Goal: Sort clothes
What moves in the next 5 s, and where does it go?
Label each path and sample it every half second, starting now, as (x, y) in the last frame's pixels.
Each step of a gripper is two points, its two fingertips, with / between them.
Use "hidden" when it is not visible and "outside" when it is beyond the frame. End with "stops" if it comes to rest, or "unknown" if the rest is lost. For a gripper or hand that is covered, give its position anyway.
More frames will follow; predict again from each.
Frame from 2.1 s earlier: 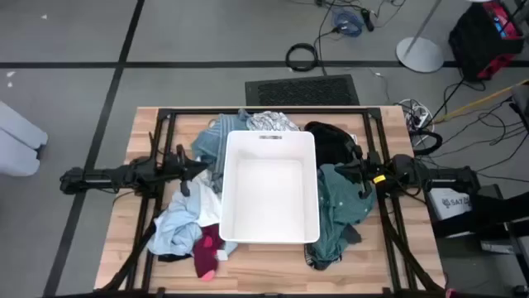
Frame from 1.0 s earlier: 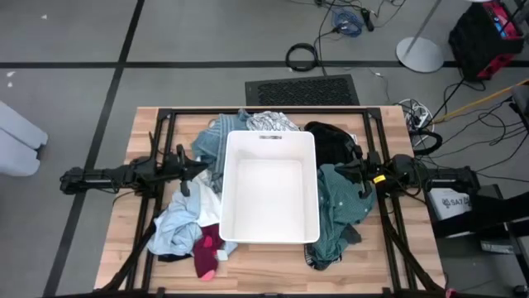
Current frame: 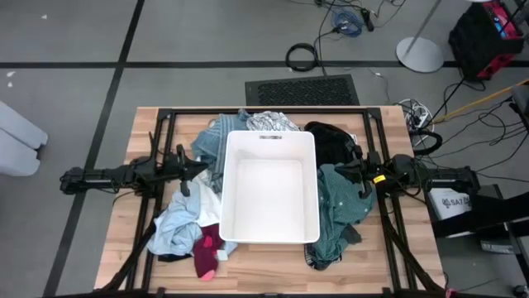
robot's left gripper: (209, 164)/(209, 167) (209, 164)/(209, 167) (209, 164)/(209, 167) (209, 164)/(209, 166) (208, 163)/(209, 165) (204, 157)/(204, 160) (196, 151)/(196, 153) (199, 145)/(201, 150) (193, 132)/(199, 140) (179, 113)/(187, 120) (189, 122)/(196, 129)
robot's right gripper: (334, 169)/(334, 169) (334, 169)/(334, 169) (334, 169)/(334, 169) (334, 169)/(334, 169) (334, 169)/(334, 169) (345, 159)/(345, 159) (342, 156)/(342, 151) (331, 147)/(331, 140) (309, 137)/(310, 130) (265, 137)/(266, 129) (226, 148)/(226, 140)

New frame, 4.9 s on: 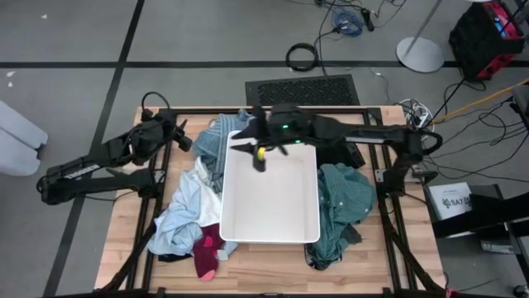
white sock: (203, 174) (203, 174) (203, 174) (203, 174) (203, 174) (203, 172) (203, 159) (203, 141) (206, 144) (208, 146) (212, 141)
robot's left gripper: (181, 115)/(189, 121) (200, 148)/(203, 156) (194, 156)/(201, 161) (197, 160)/(204, 164) (202, 165)/(206, 169) (206, 167)/(206, 167) (204, 144)/(204, 144) (187, 123)/(187, 124) (197, 127)/(197, 128) (200, 128)/(200, 128) (190, 122)/(193, 127)
robot's right gripper: (230, 146)/(230, 138) (232, 150)/(232, 142) (241, 155)/(241, 147) (248, 159)/(248, 151) (250, 159)/(249, 151) (246, 157)/(245, 149) (227, 153)/(225, 144) (209, 142)/(209, 133) (200, 139)/(202, 122) (200, 136)/(200, 135) (204, 124)/(204, 124)

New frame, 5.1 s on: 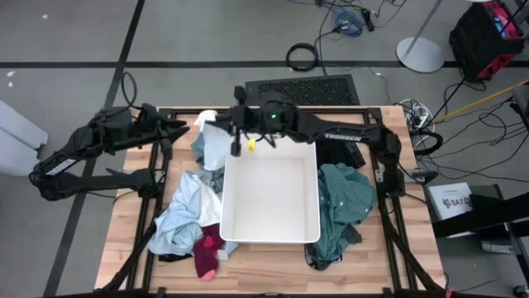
white sock: (213, 139) (250, 157) (279, 174) (277, 187) (274, 195) stops
robot's left gripper: (188, 123)/(191, 128) (190, 134)/(194, 140) (194, 140)/(197, 145) (198, 150)/(200, 155) (203, 179)/(203, 185) (205, 208)/(204, 216) (208, 216)/(206, 224) (209, 214)/(208, 221) (210, 215)/(210, 215) (205, 208)/(205, 208) (200, 208)/(199, 210)
robot's right gripper: (207, 119)/(207, 119) (249, 126)/(249, 126) (272, 166)/(272, 166) (277, 179)/(276, 177) (287, 183)/(286, 173) stops

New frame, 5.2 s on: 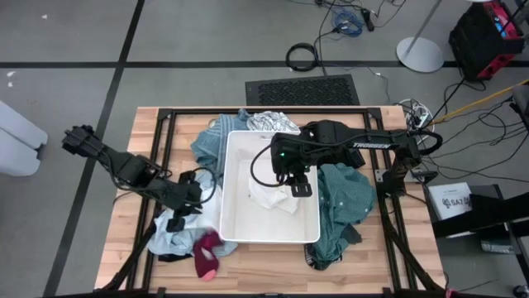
white cloth with tag: (208, 207) (208, 208) (208, 205) (208, 202) (209, 197) (210, 193) (210, 192) (214, 176) (226, 159) (249, 159) (272, 160)
robot's left gripper: (202, 208)/(201, 213) (206, 211)/(204, 218) (206, 212)/(206, 214) (204, 195)/(204, 195) (212, 186)/(212, 187) (214, 182)/(214, 182) (214, 183)/(214, 184) (207, 164)/(209, 174) (202, 164)/(205, 174) (196, 158)/(202, 166) (196, 150)/(202, 158)
robot's right gripper: (286, 184)/(285, 174) (286, 184)/(284, 174) (286, 184)/(284, 174) (280, 184)/(279, 174) (243, 186)/(239, 174) (220, 189)/(216, 177) (209, 187)/(208, 183) (217, 167)/(217, 167) (232, 129)/(232, 129) (263, 130)/(263, 129) (274, 149)/(274, 148)

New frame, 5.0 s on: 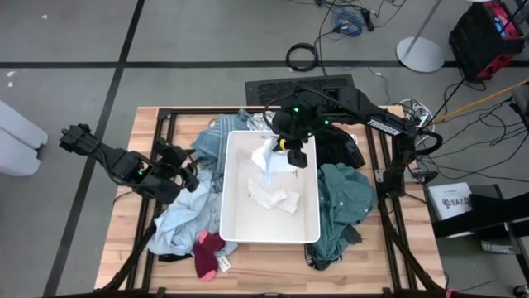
white cloth with tag: (272, 160) (272, 164) (271, 177) (272, 187) stops
white striped garment: (272, 123) (272, 123) (272, 123) (272, 123) (272, 123) (272, 123) (272, 123) (272, 123) (273, 124) (277, 124) (286, 119)
robot's left gripper: (196, 150)/(202, 158) (199, 153)/(205, 161) (200, 160)/(206, 168) (202, 163)/(207, 171) (202, 160)/(207, 167) (205, 157)/(210, 164) (204, 150)/(209, 158) stops
robot's right gripper: (274, 149)/(274, 148) (274, 149)/(274, 147) (277, 154)/(276, 146) (293, 164)/(292, 156) (304, 156)/(305, 147) (294, 104)/(297, 98) (288, 108)/(293, 106) (282, 130)/(286, 127) (284, 134)/(284, 134) (284, 119)/(284, 119) (290, 98)/(290, 98)

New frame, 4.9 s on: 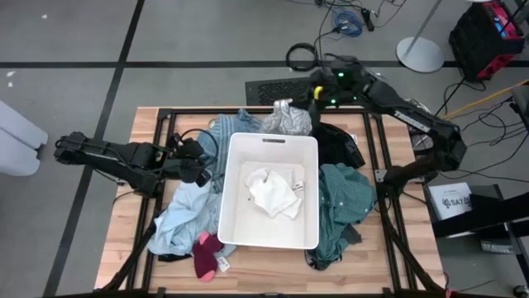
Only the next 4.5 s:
white striped garment: (286, 121) (285, 114) (298, 151) (288, 161) (276, 170) (265, 178) (265, 183) (265, 187) (265, 184) (265, 182)
robot's right gripper: (289, 103)/(289, 103) (298, 94)/(298, 94) (313, 112)/(313, 112) (294, 142)/(294, 142) (268, 153)/(268, 153) (268, 157)/(268, 157) (273, 166)/(273, 166) (278, 175)/(277, 171) (277, 164)/(276, 156) (281, 157)/(279, 149)

